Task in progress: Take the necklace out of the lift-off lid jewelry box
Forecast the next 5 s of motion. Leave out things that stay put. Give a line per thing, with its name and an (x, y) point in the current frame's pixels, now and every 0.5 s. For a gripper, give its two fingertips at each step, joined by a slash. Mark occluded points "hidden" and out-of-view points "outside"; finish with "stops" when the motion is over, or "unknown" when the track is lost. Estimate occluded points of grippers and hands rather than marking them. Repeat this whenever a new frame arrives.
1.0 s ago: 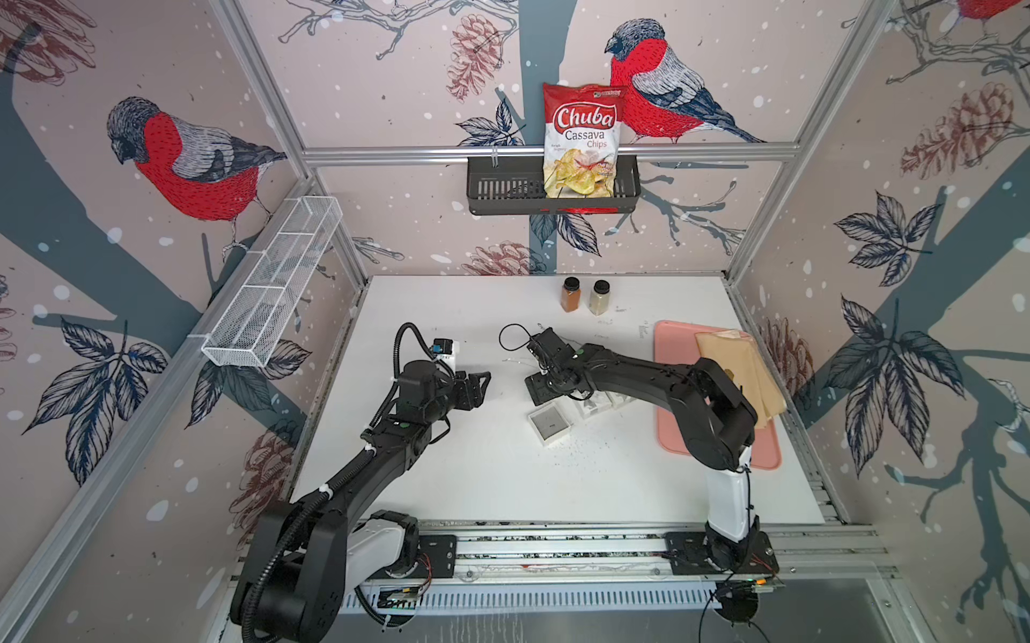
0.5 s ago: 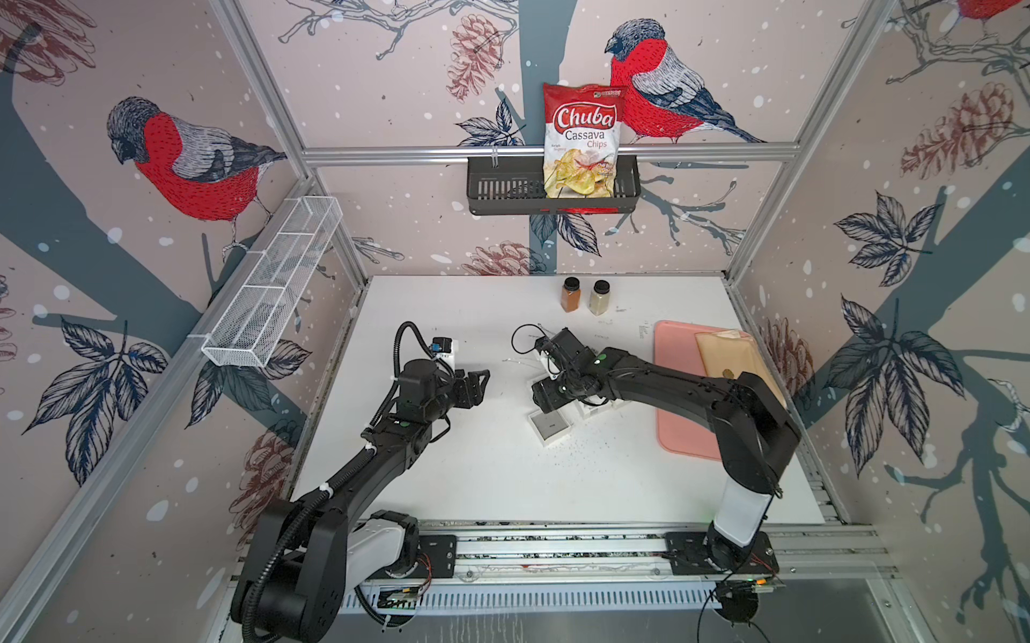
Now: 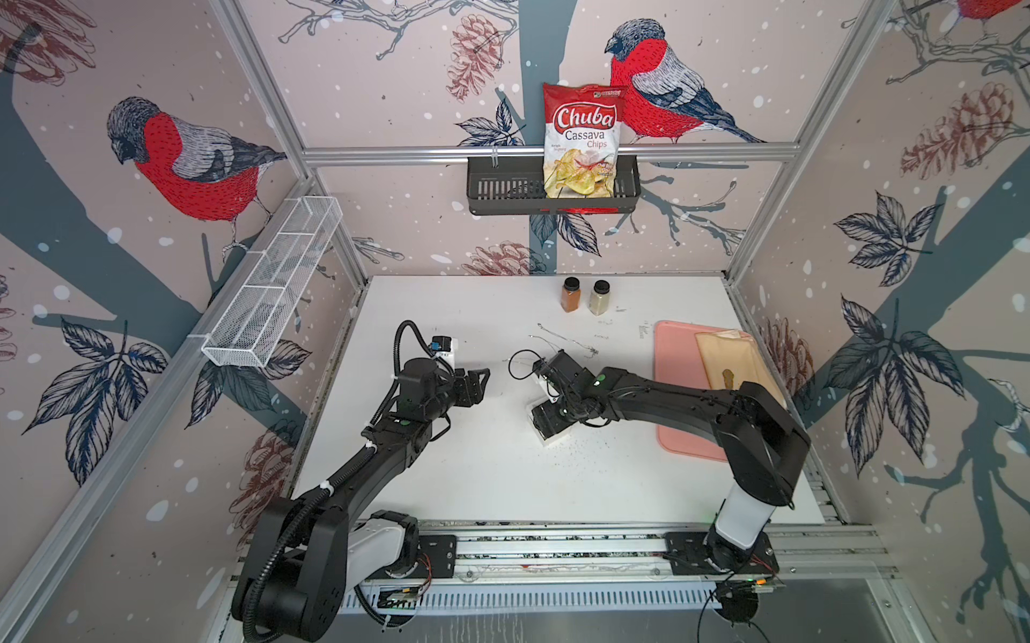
robot's right gripper: (536, 424)/(560, 410) (536, 428)/(561, 413) (536, 424)/(563, 410) (534, 427)/(562, 413) (535, 431)/(564, 416) (537, 425)/(565, 411) (545, 428)/(563, 418) (546, 434)/(563, 425) (542, 422)/(560, 413) (542, 423)/(559, 414) (561, 373)/(587, 365)

